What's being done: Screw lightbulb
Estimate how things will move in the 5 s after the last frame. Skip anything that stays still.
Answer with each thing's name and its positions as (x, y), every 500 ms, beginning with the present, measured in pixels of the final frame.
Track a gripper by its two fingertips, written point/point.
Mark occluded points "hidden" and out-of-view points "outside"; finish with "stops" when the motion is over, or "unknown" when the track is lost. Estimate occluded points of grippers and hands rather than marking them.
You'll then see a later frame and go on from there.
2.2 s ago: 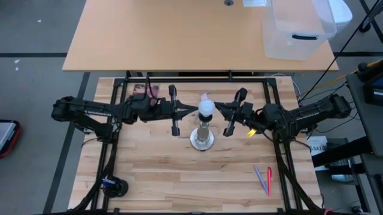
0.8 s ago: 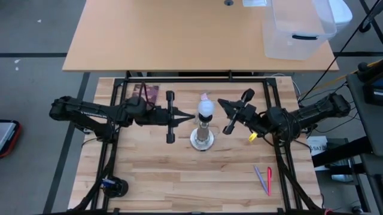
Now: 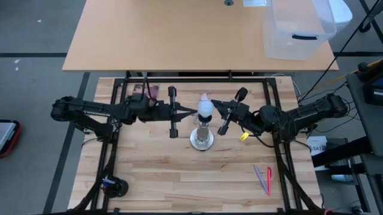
robot's left gripper: (197, 111)/(197, 111) (197, 106)/(197, 106) (199, 101)/(199, 101) (193, 113)/(193, 113) (199, 114)/(199, 114) (199, 109)/(199, 109) (200, 106)/(200, 106) (201, 102)/(201, 102) (195, 101)/(195, 101) (196, 115)/(196, 115) (200, 112)/(200, 112)
robot's right gripper: (211, 100)/(211, 100) (212, 102)/(212, 102) (213, 106)/(213, 106) (217, 106)/(217, 106) (216, 100)/(216, 100) (214, 101)/(214, 101) (214, 104)/(214, 104) (211, 112)/(211, 112) (216, 113)/(216, 113) (215, 104)/(215, 104) (213, 100)/(213, 100)

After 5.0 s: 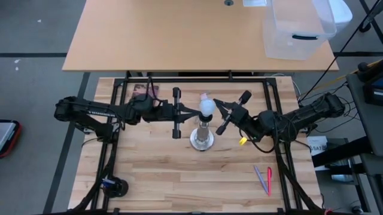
robot's left gripper: (200, 112)/(200, 112) (201, 110)/(201, 111) (200, 105)/(200, 105) (201, 103)/(201, 103) (197, 110)/(197, 110) (200, 113)/(200, 113) (200, 111)/(200, 111) (200, 103)/(200, 103) (197, 102)/(197, 102) (196, 111)/(196, 111) (200, 112)/(200, 112)
robot's right gripper: (213, 100)/(213, 100) (213, 104)/(213, 104) (213, 109)/(213, 109) (212, 115)/(212, 115) (217, 108)/(217, 108) (213, 99)/(213, 99) (213, 103)/(213, 103) (212, 111)/(212, 111) (216, 113)/(216, 113) (216, 102)/(216, 102) (213, 100)/(213, 100)

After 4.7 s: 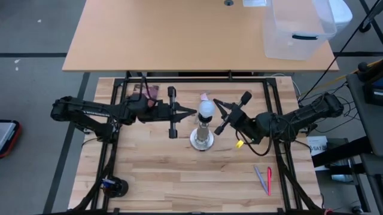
robot's left gripper: (197, 111)/(197, 111) (200, 109)/(200, 109) (199, 102)/(199, 102) (197, 102)/(197, 102) (197, 114)/(197, 114) (200, 112)/(200, 112) (200, 107)/(200, 107) (199, 102)/(199, 102) (197, 112)/(197, 112) (197, 113)/(197, 113) (197, 105)/(197, 105)
robot's right gripper: (214, 100)/(214, 100) (213, 101)/(213, 101) (212, 109)/(212, 109) (215, 114)/(215, 114) (215, 102)/(215, 102) (211, 100)/(211, 100) (213, 107)/(213, 107) (214, 115)/(214, 115) (216, 103)/(216, 103) (211, 99)/(211, 99) (211, 101)/(211, 101)

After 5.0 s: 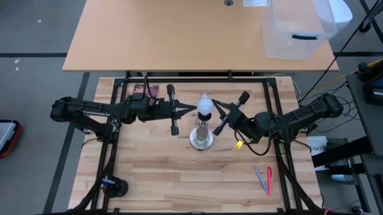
robot's left gripper: (197, 105)/(197, 105) (198, 98)/(198, 98) (196, 114)/(196, 114) (198, 112)/(198, 112) (198, 105)/(198, 105) (196, 95)/(196, 95) (196, 106)/(196, 106) (196, 110)/(196, 110) (196, 102)/(196, 102) (193, 94)/(193, 94) (193, 108)/(193, 108)
robot's right gripper: (211, 101)/(211, 101) (213, 112)/(213, 112) (216, 105)/(216, 105) (212, 97)/(212, 97) (211, 100)/(211, 100) (210, 109)/(210, 109) (213, 103)/(213, 103) (210, 96)/(210, 96) (210, 99)/(210, 99) (209, 109)/(209, 109) (214, 100)/(214, 100)

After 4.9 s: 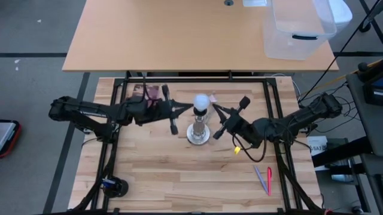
robot's right gripper: (213, 103)/(213, 103) (210, 95)/(210, 95) (209, 100)/(209, 100) (208, 110)/(208, 110) (211, 96)/(211, 96) (207, 95)/(207, 95) (206, 101)/(206, 101) (208, 110)/(208, 110) (209, 95)/(209, 95) (203, 90)/(203, 90) (203, 95)/(203, 95)

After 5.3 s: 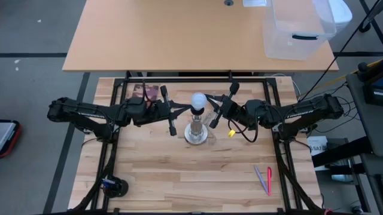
robot's left gripper: (192, 102)/(192, 102) (191, 94)/(191, 94) (189, 96)/(189, 96) (187, 111)/(187, 111) (191, 105)/(191, 105) (191, 100)/(191, 100) (189, 100)/(189, 100) (190, 113)/(190, 113) (187, 128)/(187, 128) (185, 113)/(185, 113) (186, 106)/(189, 116)
robot's right gripper: (203, 98)/(203, 98) (201, 105)/(201, 105) (202, 111)/(202, 111) (203, 98)/(203, 98) (201, 95)/(201, 95) (201, 104)/(201, 104) (200, 129)/(200, 129) (192, 137)/(192, 137) (189, 139)/(189, 139) (189, 122)/(189, 120) (191, 110)/(196, 97)

